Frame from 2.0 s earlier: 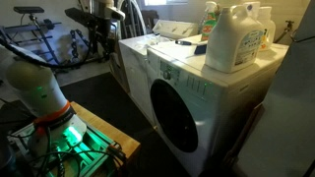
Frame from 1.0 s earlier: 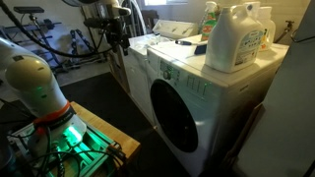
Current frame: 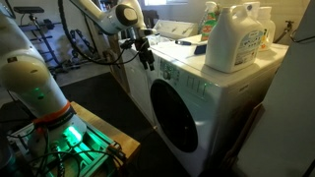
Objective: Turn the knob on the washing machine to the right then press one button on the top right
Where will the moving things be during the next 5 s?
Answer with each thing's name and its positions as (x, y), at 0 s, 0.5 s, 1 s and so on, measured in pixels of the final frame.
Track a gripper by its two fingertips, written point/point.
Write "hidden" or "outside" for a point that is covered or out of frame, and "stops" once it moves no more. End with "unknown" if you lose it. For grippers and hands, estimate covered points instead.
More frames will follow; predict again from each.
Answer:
gripper: (153, 70)/(147, 69) (155, 69)/(148, 68) (164, 72)/(156, 70) (168, 74)/(161, 72) (169, 76)/(164, 74) (169, 77)/(164, 74) (168, 78)/(164, 73) (167, 79)/(164, 72) (168, 79)/(165, 71) (171, 81)/(165, 69) (172, 73)/(163, 64)

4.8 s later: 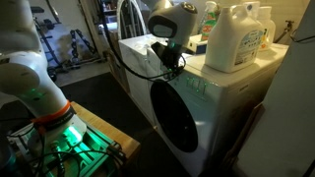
gripper: (173, 77)/(164, 66) (172, 71)/(162, 65) (169, 71)/(159, 67) (169, 71)/(159, 66) (174, 73)/(168, 70) (175, 73)/(175, 73) (175, 73)/(175, 73) (179, 74)/(179, 74) (178, 74)/(178, 74) (177, 74)/(177, 74) (176, 73)/(176, 73)

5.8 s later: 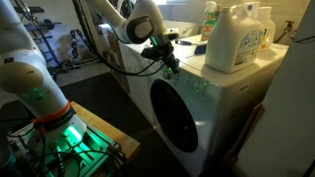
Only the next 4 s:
gripper: (176, 73)/(176, 73) (176, 73)/(176, 73) (176, 73)/(176, 73) (176, 73)/(176, 73) (176, 74)/(176, 74) (176, 74)/(176, 74) (176, 75)/(176, 75) (165, 76)/(165, 76) (163, 57)/(159, 54)

